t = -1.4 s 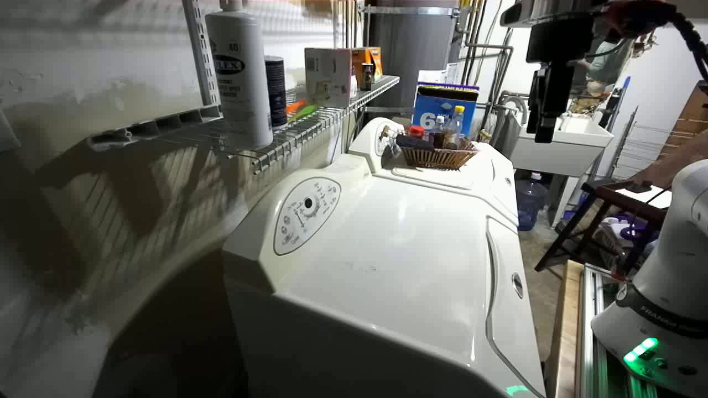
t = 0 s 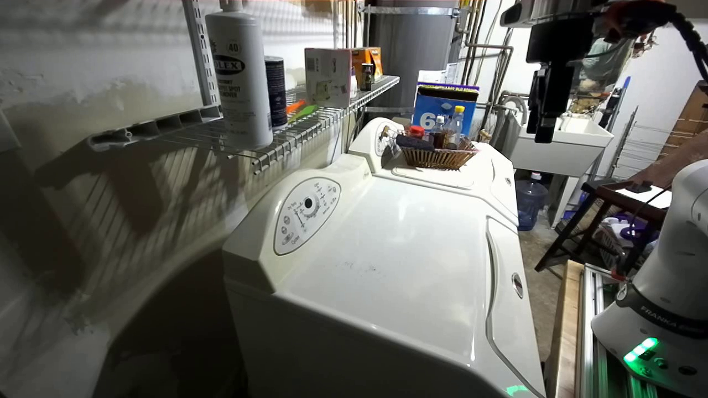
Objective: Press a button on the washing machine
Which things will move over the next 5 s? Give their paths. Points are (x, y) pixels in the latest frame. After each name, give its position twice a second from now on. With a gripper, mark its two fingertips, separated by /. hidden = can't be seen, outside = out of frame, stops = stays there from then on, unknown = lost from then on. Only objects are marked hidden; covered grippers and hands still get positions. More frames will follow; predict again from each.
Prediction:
gripper: (533, 132)/(542, 140) (533, 132)/(542, 140) (533, 132)/(542, 140) (495, 137)/(498, 144) (443, 153)/(441, 159) (409, 157)/(405, 165) (400, 161)/(393, 168) (396, 162)/(389, 169) (375, 181)/(370, 186) (356, 187)/(356, 187) (349, 187)/(349, 187)

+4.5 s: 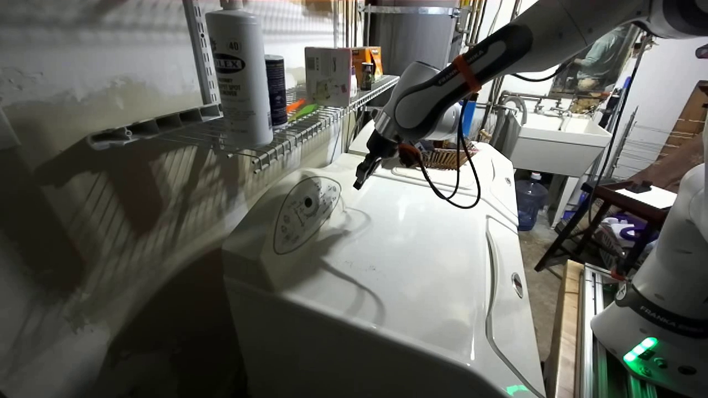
gripper: (357, 187)/(357, 187) (350, 187)/(350, 187) (344, 189)/(344, 189) (342, 189)/(342, 190) (339, 190)/(339, 190) stops

